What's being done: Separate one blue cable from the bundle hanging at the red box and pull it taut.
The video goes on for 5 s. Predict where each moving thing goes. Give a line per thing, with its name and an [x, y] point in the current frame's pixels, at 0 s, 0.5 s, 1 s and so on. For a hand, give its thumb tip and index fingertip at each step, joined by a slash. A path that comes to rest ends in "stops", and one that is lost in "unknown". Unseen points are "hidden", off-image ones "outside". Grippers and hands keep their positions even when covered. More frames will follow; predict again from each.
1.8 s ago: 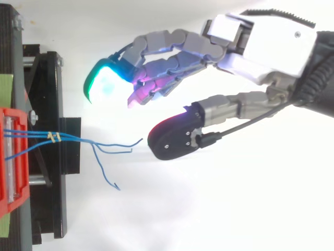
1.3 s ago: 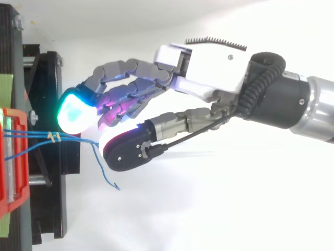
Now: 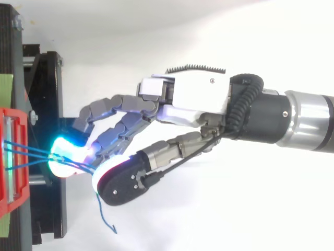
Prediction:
blue cable: [78, 165] [81, 158] [94, 179] [98, 183] [104, 162] [109, 144] [112, 137] [115, 131] [116, 129] [115, 127] [115, 125]
blue cable bundle: [83, 168] [88, 162] [99, 183] [102, 186] [110, 167] [117, 151] [119, 145] [121, 140] stops
five-fingered robot hand: [97, 189]/[61, 173] [89, 173]/[54, 161] [83, 196]/[51, 176] [89, 215]/[60, 192] [103, 202]/[80, 181] [113, 189]/[95, 172] [105, 179]/[91, 167] [98, 168]/[88, 163] [93, 155]/[88, 163] [96, 154]/[88, 162] [100, 165]/[88, 162]

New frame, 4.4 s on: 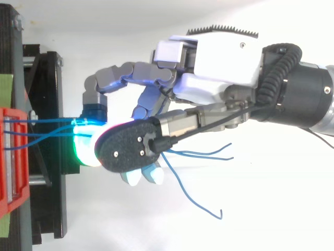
blue cable: [115, 128] [115, 125] [115, 126] [115, 114] [114, 104] [112, 94] [109, 108] [110, 108] [112, 112] [113, 116] [113, 123]
blue cable bundle: [121, 138] [121, 139] [121, 140] [121, 128] [121, 120] [120, 114] [116, 129] [116, 123] [116, 124] [117, 127] [117, 131]
five-fingered robot hand: [95, 152]/[88, 162] [99, 163]/[88, 162] [92, 159]/[88, 163] [92, 140]/[87, 150] [93, 130]/[90, 135] [93, 122]/[94, 121] [105, 147]/[100, 122] [100, 144]/[100, 119] [103, 151]/[104, 124] [98, 137]/[105, 126] [102, 145]/[104, 127]

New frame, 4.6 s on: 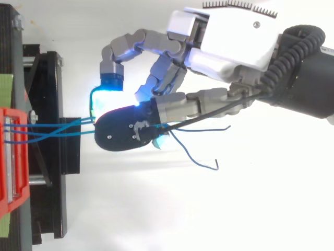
blue cable: [114, 117] [113, 124] [112, 126] [113, 126] [115, 129] [115, 130] [116, 133] [115, 136] [115, 140] [118, 147] [120, 151]
blue cable bundle: [117, 128] [117, 132] [117, 133] [117, 131] [117, 134] [117, 135] [117, 137] [116, 141] [116, 145] [119, 149] [121, 152]
five-fingered robot hand: [96, 133]/[105, 127] [103, 148]/[104, 128] [106, 153]/[104, 127] [102, 148]/[105, 127] [100, 146]/[105, 130] [101, 147]/[105, 132] [101, 151]/[105, 134] [102, 159]/[105, 137] [103, 166]/[105, 141] [102, 163]/[105, 144] [102, 168]/[104, 148]

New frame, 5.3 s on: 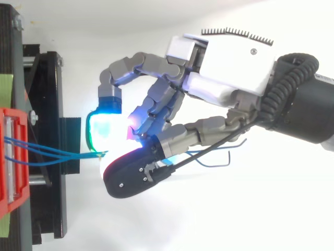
blue cable: [120, 151] [123, 121] [121, 119] [119, 111] [117, 105] [116, 102] stops
blue cable bundle: [123, 153] [129, 133] [126, 135] [124, 133] [122, 131] [121, 129] [121, 131] [121, 129] stops
five-fingered robot hand: [105, 178]/[103, 150] [105, 175]/[103, 151] [95, 154]/[100, 152] [95, 158]/[97, 145] [94, 156]/[95, 140] [90, 147]/[93, 137] [87, 138]/[93, 139] [84, 134]/[91, 136] [83, 129]/[90, 135] [83, 126]/[89, 135] [86, 130]/[91, 136]

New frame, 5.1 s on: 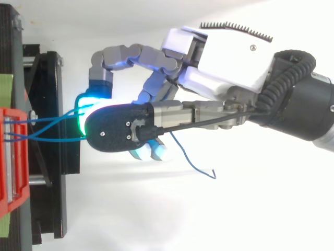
blue cable: [115, 104] [115, 104] [115, 105] [115, 105] [115, 107] [115, 108] [115, 107] [115, 108] [115, 111] [115, 113] [115, 117]
blue cable bundle: [120, 127] [120, 129] [121, 129] [117, 129] [120, 129] [123, 127] [121, 129] [120, 132] [118, 135] [118, 139] [118, 142]
five-fingered robot hand: [86, 131]/[91, 136] [82, 134]/[91, 136] [81, 129]/[90, 136] [83, 146]/[91, 137] [82, 129]/[86, 136] [81, 139]/[84, 134] [82, 138]/[83, 133] [84, 144]/[83, 135] [89, 159]/[84, 139] [84, 151]/[84, 142] [95, 182]/[87, 146]

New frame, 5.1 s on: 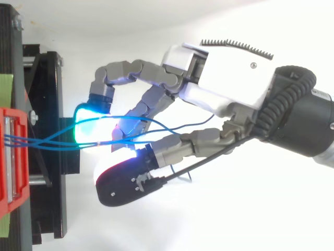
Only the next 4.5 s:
blue cable: [115, 117] [115, 118] [115, 118] [115, 117] [115, 110] [114, 108] [112, 101] [112, 101] [112, 104] [112, 106]
blue cable bundle: [118, 142] [119, 145] [119, 149] [119, 156] [120, 151] [123, 150] [124, 142] [125, 142] [125, 144] [126, 146]
five-fingered robot hand: [97, 188]/[88, 147] [92, 176]/[91, 149] [89, 163]/[93, 150] [87, 149]/[94, 151] [88, 144]/[86, 143] [82, 135]/[81, 135] [81, 122]/[82, 126] [84, 128]/[81, 125] [82, 119]/[79, 125] [81, 117]/[79, 127]

